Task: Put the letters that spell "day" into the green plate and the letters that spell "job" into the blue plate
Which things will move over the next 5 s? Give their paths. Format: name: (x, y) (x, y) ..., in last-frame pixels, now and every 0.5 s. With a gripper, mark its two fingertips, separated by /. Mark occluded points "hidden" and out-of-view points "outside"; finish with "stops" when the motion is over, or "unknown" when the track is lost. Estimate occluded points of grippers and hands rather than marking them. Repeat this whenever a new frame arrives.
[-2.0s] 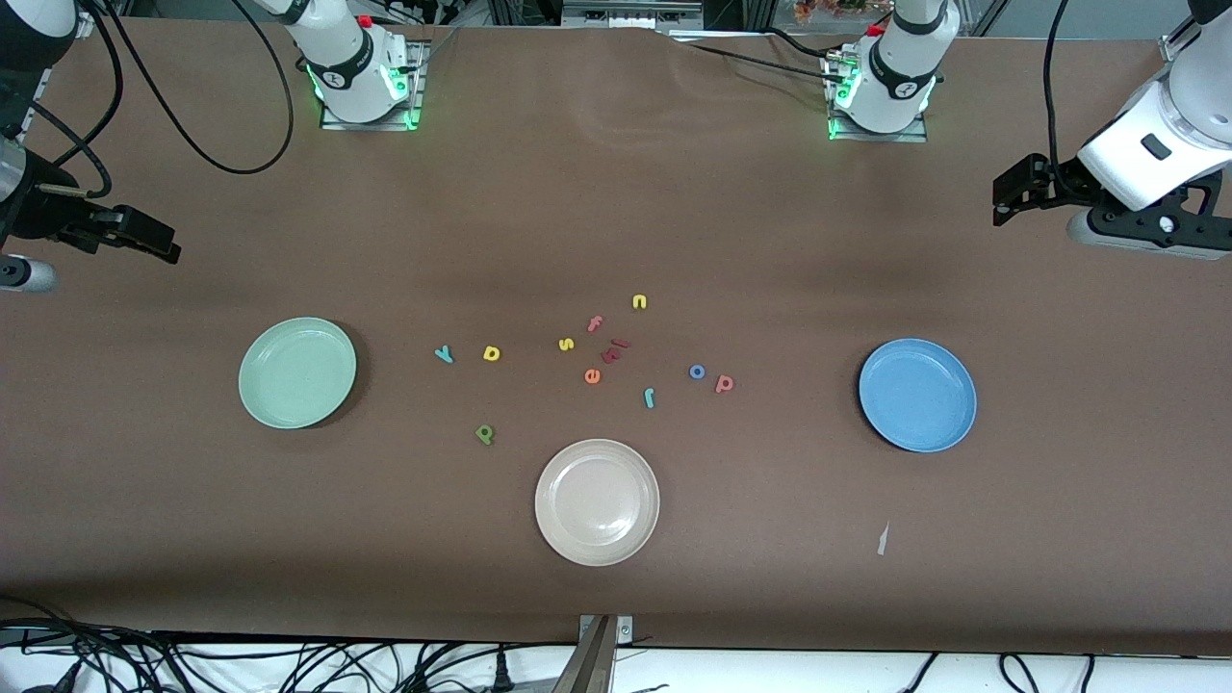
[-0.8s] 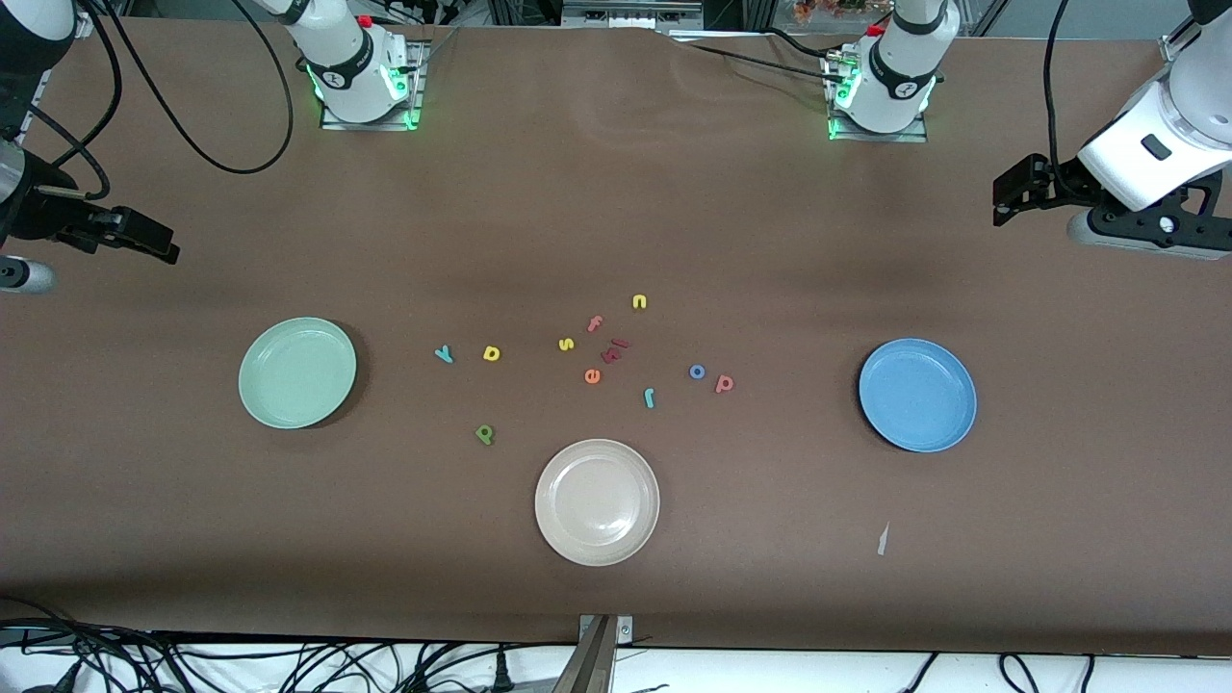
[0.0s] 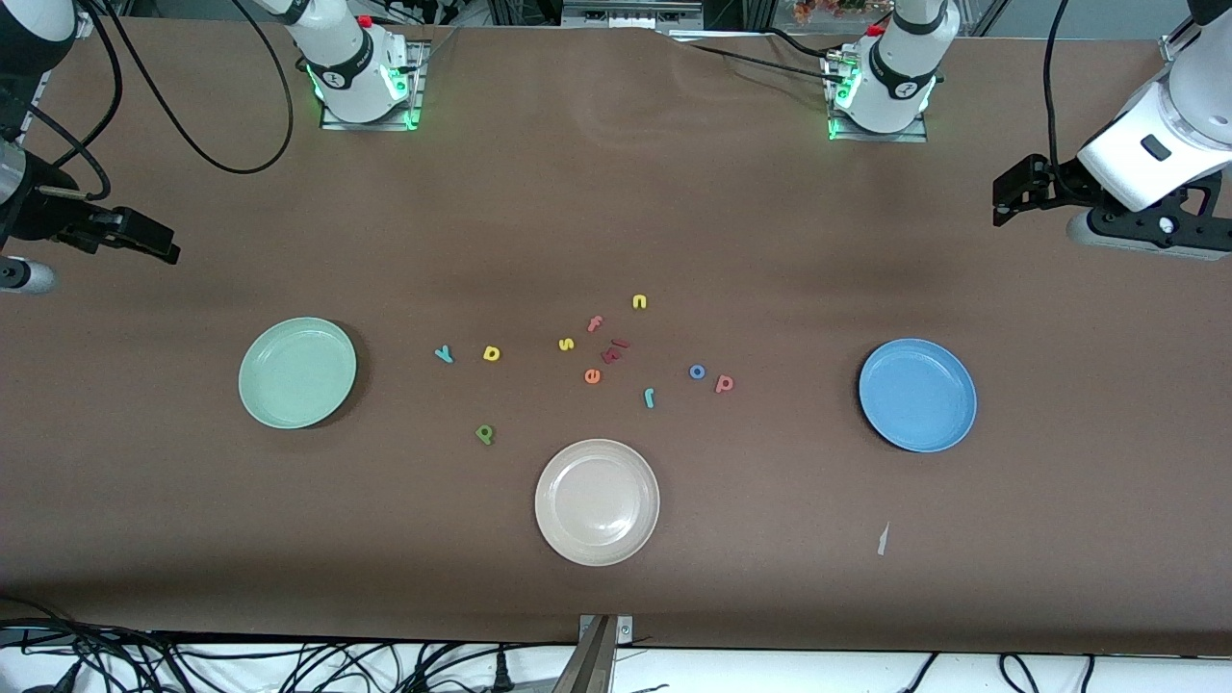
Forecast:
robot's left gripper: (998, 217)/(1079, 227) (999, 217)/(1080, 227) (1001, 218)/(1082, 227) (1001, 218)/(1082, 227) (1001, 218)/(1082, 227) (1001, 218)/(1082, 227) (1001, 218)/(1082, 227) (1001, 218)/(1082, 227) (1000, 219)/(1081, 228) (997, 221)/(1078, 230) (966, 233)/(1043, 245)
robot's right gripper: (101, 248)/(174, 257) (101, 248)/(174, 257) (101, 248)/(174, 257) (103, 248)/(176, 257) (103, 248)/(176, 257) (103, 248)/(176, 257) (103, 248)/(176, 257) (109, 248)/(181, 258) (127, 257)/(200, 264) (202, 293)/(272, 294) (300, 334)/(364, 330)

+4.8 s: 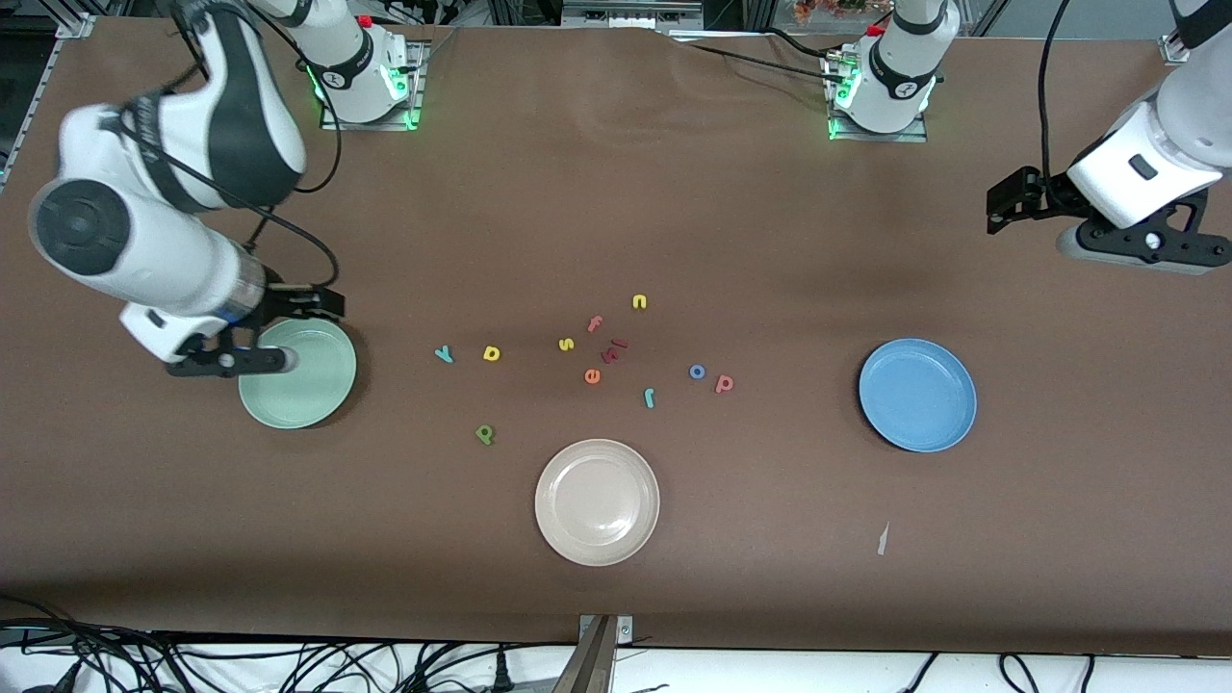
robot's left gripper: (992, 224)/(1072, 235) (906, 249)/(973, 265) (832, 267)/(890, 290) (751, 293)/(791, 335) (713, 314)/(743, 358) (713, 332)/(729, 373) (722, 354)/(730, 390) (720, 362)/(725, 397) stops
robot's right gripper: (264, 319)/(331, 316) (329, 351)/(389, 345) (377, 362)/(430, 347) (396, 365)/(440, 336) (414, 365)/(454, 335) (424, 360)/(453, 338) (428, 364)/(453, 344) (435, 362)/(449, 350) (438, 361)/(448, 352) (412, 366)/(424, 357) (321, 354)/(335, 348)

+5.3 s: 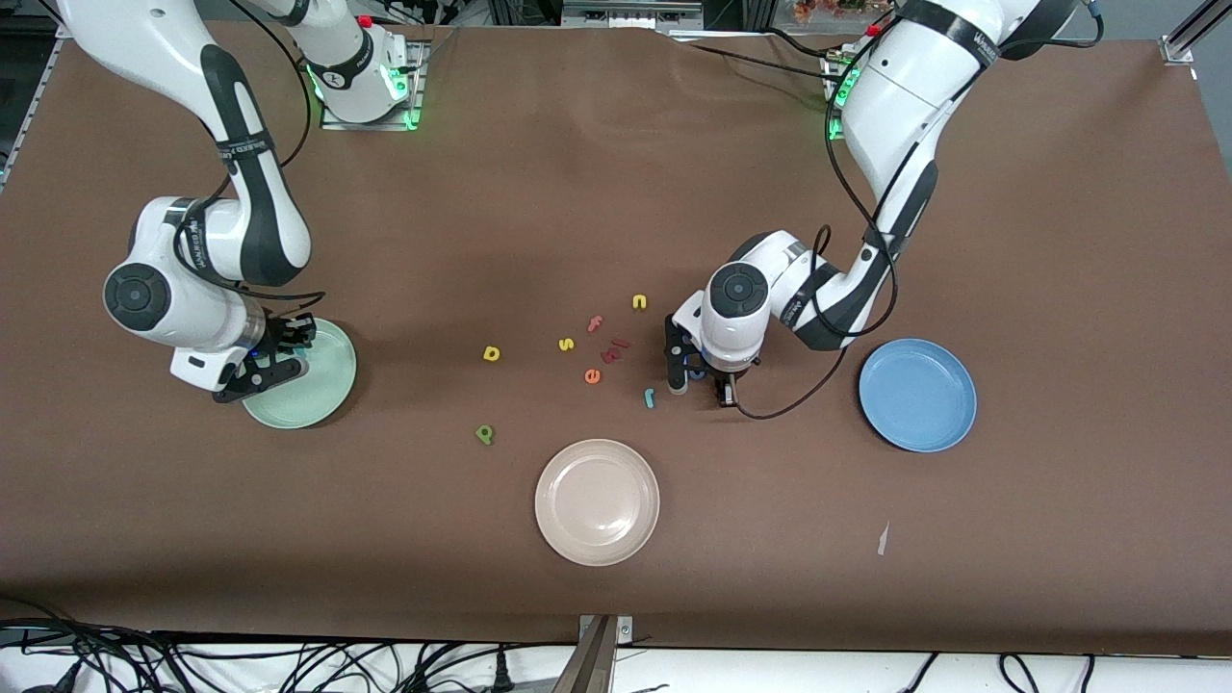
yellow letter d: (491, 354) (491, 354) (491, 354) (491, 354) (491, 354) (491, 354) (491, 354) (491, 354) (487, 358) (466, 362) (390, 364)
robot's left gripper: (722, 369)/(724, 391) (729, 374)/(730, 390) (803, 367)/(803, 384) (921, 369)/(921, 387) (913, 358)/(913, 374) (913, 347)/(914, 388) (835, 318)/(856, 369) (776, 336)/(820, 370) (700, 351)/(747, 375) (687, 359)/(727, 380) (689, 359)/(718, 376)
robot's right gripper: (291, 350)/(306, 344) (277, 351)/(320, 337) (345, 345)/(396, 338) (420, 340)/(471, 344) (466, 346)/(514, 357) (471, 346)/(516, 357) (479, 348)/(510, 355) (485, 350)/(504, 355) (488, 351)/(502, 355) (461, 355)/(475, 358) (367, 352)/(383, 352)

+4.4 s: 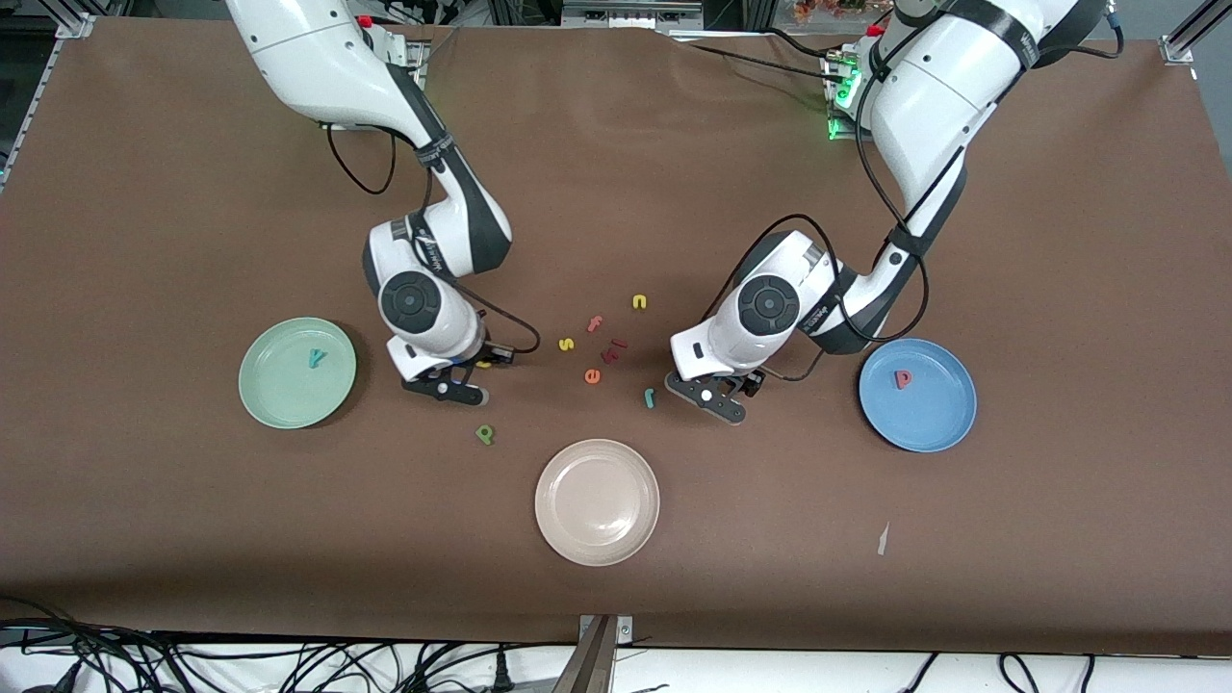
yellow letter d: (483, 362) (407, 363) (330, 365) (264, 366) stops
robot's left gripper: (688, 359)/(731, 382) (689, 359)/(718, 376) (688, 358)/(717, 375) (700, 370)/(713, 377) (729, 361)/(741, 370) (838, 352)/(850, 363) (896, 374)/(904, 388) (875, 361)/(898, 406) (770, 343)/(809, 378) (709, 352)/(759, 372) (709, 381)/(759, 397)
robot's right gripper: (478, 356)/(492, 359) (388, 351)/(404, 352) (286, 350)/(303, 350) (254, 349)/(300, 345) (326, 356)/(377, 341) (398, 386)/(447, 363) (447, 411)/(492, 385) (465, 433)/(507, 403) (469, 437)/(506, 407) (473, 439)/(503, 411) (479, 436)/(491, 424)

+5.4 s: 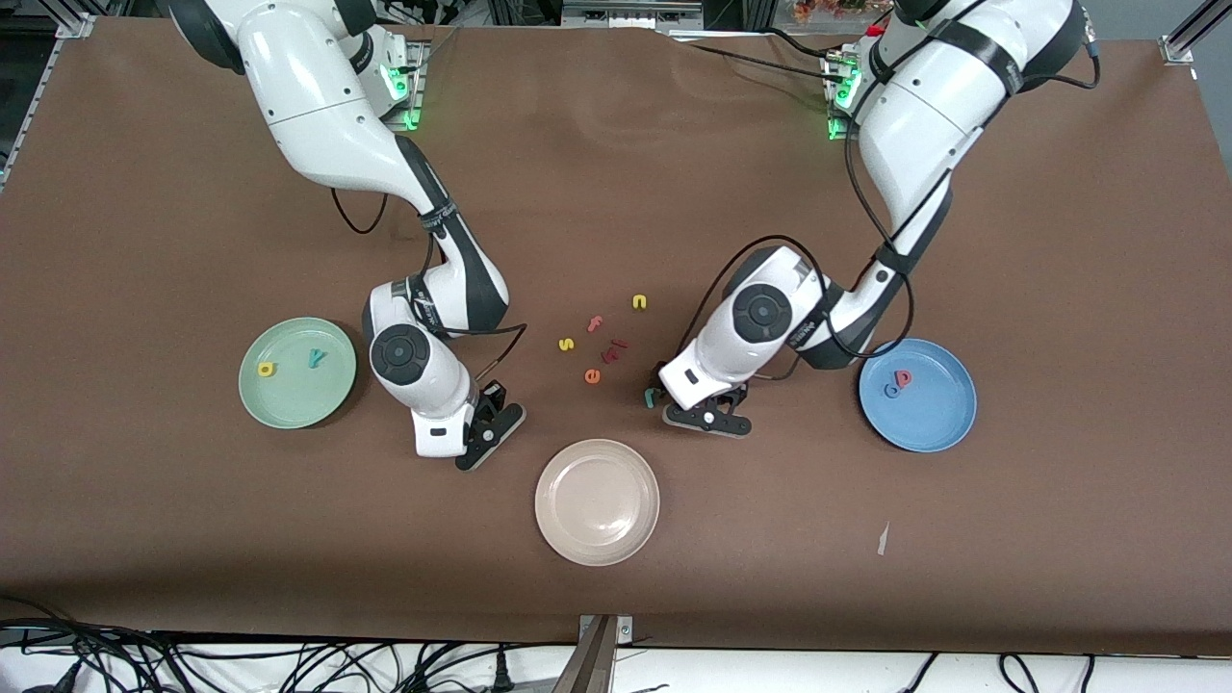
robot's left gripper: (664, 388)/(710, 397) (648, 397)/(686, 401) (641, 398)/(677, 400) (630, 390)/(663, 391) (638, 393)/(663, 393) (646, 394)/(654, 394) (685, 381)/(693, 382) (783, 381)/(791, 386) (877, 379)/(883, 385) (928, 386)/(934, 392) (907, 374)/(926, 398)
robot's right gripper: (480, 436)/(490, 425) (446, 420)/(457, 409) (359, 389)/(372, 380) (293, 359)/(310, 351) (277, 354)/(328, 338) (317, 352)/(374, 346) (329, 348)/(387, 346) (294, 355)/(351, 356) (223, 316)/(284, 318) (144, 221)/(213, 225) (105, 210)/(178, 217)

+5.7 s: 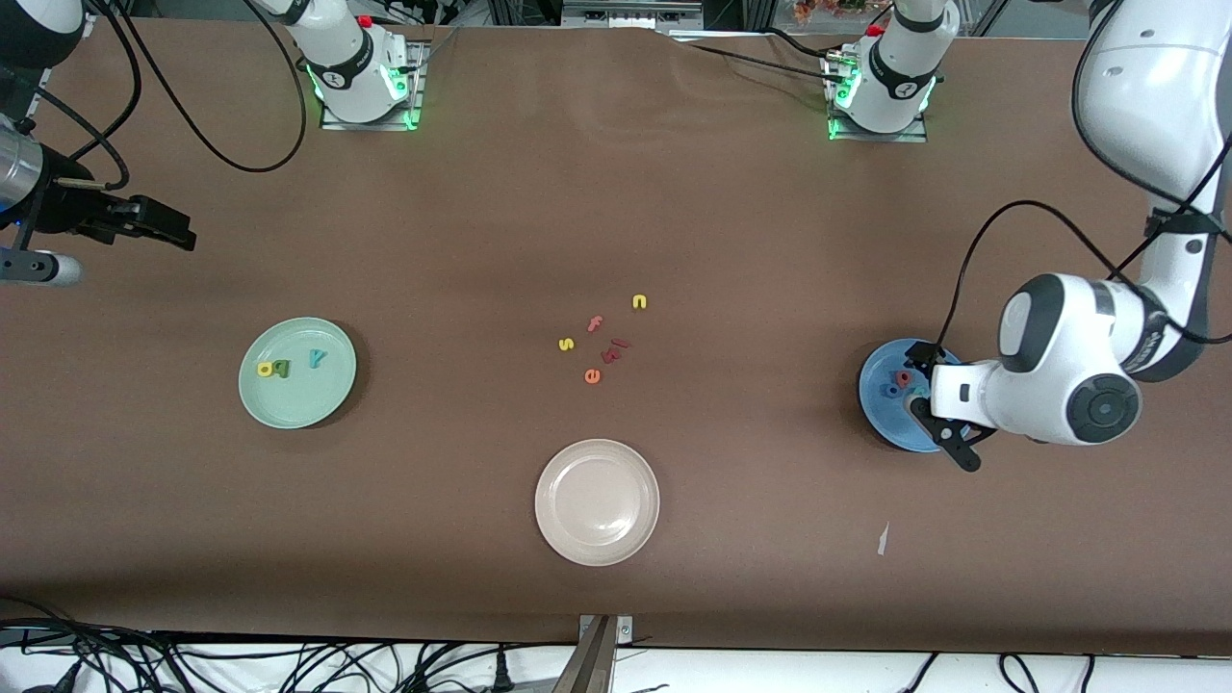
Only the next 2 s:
robot's left gripper: (912, 357)/(950, 397) (933, 339)/(986, 369) (998, 287)/(1072, 311) (1012, 282)/(1091, 300) (1032, 262)/(1114, 264)

